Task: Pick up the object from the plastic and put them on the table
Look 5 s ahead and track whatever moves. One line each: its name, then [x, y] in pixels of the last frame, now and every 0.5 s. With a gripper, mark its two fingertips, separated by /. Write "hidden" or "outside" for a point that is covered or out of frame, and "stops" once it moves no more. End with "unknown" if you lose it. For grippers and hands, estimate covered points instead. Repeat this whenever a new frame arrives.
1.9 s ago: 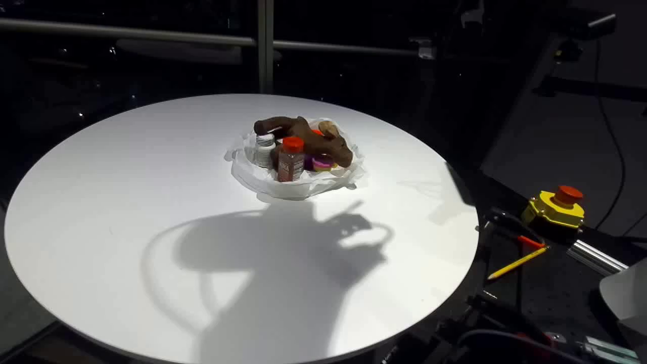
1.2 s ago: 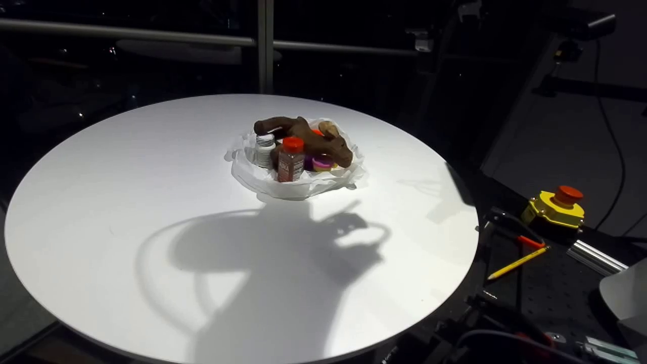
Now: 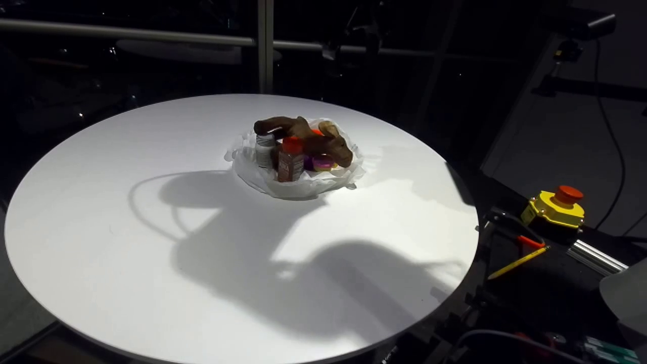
brown moose plush toy: [307, 141] [307, 141] [307, 141] [307, 140] [306, 130] [326, 110] [350, 92] [363, 118] [375, 144] [378, 151] [378, 151]
gripper: [370, 63]/[336, 74] [327, 97]/[295, 104] [316, 114]/[285, 120] [305, 130]/[285, 134] [294, 124]/[292, 125] [304, 82]/[302, 82] [353, 70]/[351, 70] [387, 81]/[385, 80] [393, 96]/[384, 95] [397, 95]/[369, 92] [369, 68]/[324, 68]

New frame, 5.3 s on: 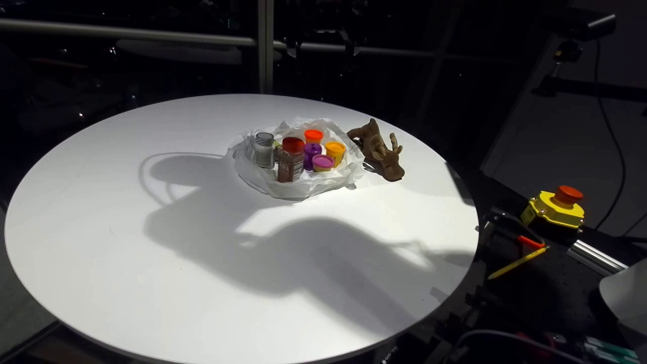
spice jar with red lid: [291, 160] [291, 160] [291, 160] [291, 160] [289, 158] [274, 153] [237, 145] [220, 183] [211, 187] stops
gripper: [347, 68]/[302, 72] [326, 112]/[291, 124] [306, 125]/[276, 139] [305, 137]/[277, 153] [300, 152]/[285, 161] [291, 135]/[274, 144] [251, 132]/[229, 142] [235, 174]/[212, 185] [228, 170]/[194, 184] [234, 131]/[185, 141] [269, 124]/[228, 130]

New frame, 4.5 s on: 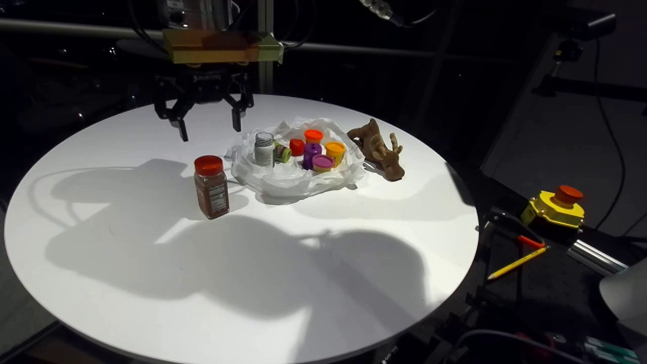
white pill bottle: [265, 151] [265, 151] [265, 151] [264, 150] [257, 149] [266, 145] [278, 141] [282, 197] [285, 219] stops
gripper: [235, 129]/[187, 139] [271, 126]/[230, 132] [279, 143]/[240, 149] [275, 140]/[237, 143] [267, 139]/[248, 140] [277, 117]/[257, 118] [290, 123]/[264, 127] [293, 180]/[269, 187] [296, 196]/[268, 207] [301, 152]/[251, 164] [324, 129]/[280, 135]

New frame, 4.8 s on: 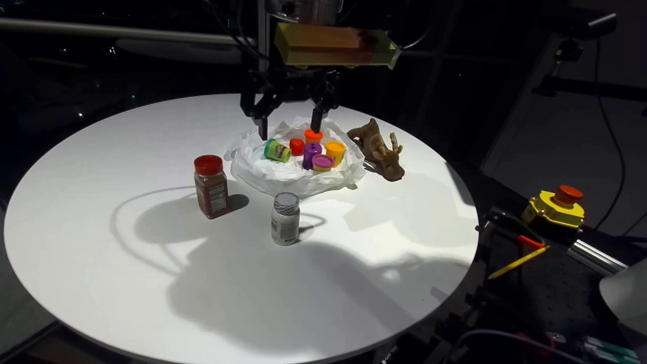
Play-Doh tub with pink lid: [322, 167] [322, 167] [322, 167] [322, 167] [321, 167] [324, 162] [336, 170] [340, 202] [340, 212] stops
gripper: [312, 131]/[265, 138] [340, 136]/[301, 141] [347, 150]/[311, 157] [341, 156]/[306, 162] [330, 165]/[310, 168] [332, 155]/[311, 156] [347, 166]/[322, 171] [351, 200]/[329, 207] [350, 183]/[314, 194] [350, 121]/[309, 122] [342, 129]/[305, 125]

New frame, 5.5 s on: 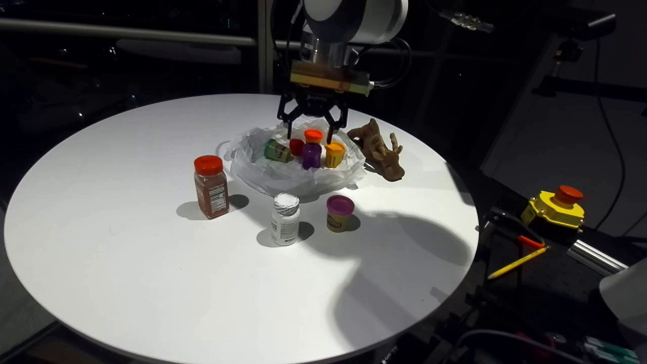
purple tub: [312, 156] [312, 156] [305, 155] [312, 142] [357, 166] [373, 193] [373, 208] stops
gripper: [327, 142]/[291, 138] [326, 152]/[291, 149] [315, 154]/[296, 153] [321, 141]/[298, 139] [370, 165]/[345, 163] [387, 193]/[363, 189] [389, 208]/[365, 205] [389, 171]/[351, 169] [369, 105]/[333, 106] [355, 120]/[322, 124] [353, 141]/[322, 148]

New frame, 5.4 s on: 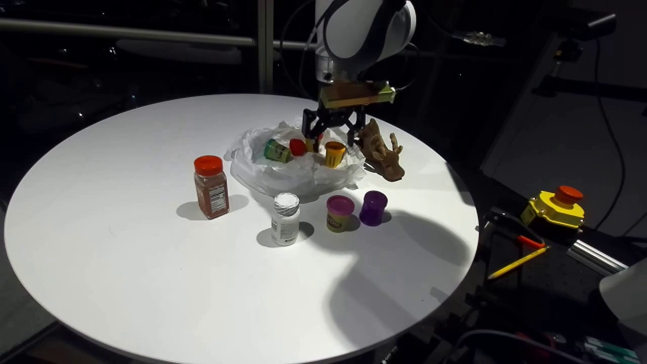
yellow-orange tub: [335, 155] [340, 149] [349, 145] [391, 167] [406, 187] stops
gripper: [349, 145]/[317, 151] [342, 151]/[324, 153] [359, 141]/[338, 142] [411, 165]/[389, 166] [419, 184]/[397, 185] [413, 160]/[375, 161] [365, 108]/[328, 103] [340, 116]/[306, 110] [329, 127]/[297, 123] [329, 134]/[298, 131] [323, 141]/[302, 140]

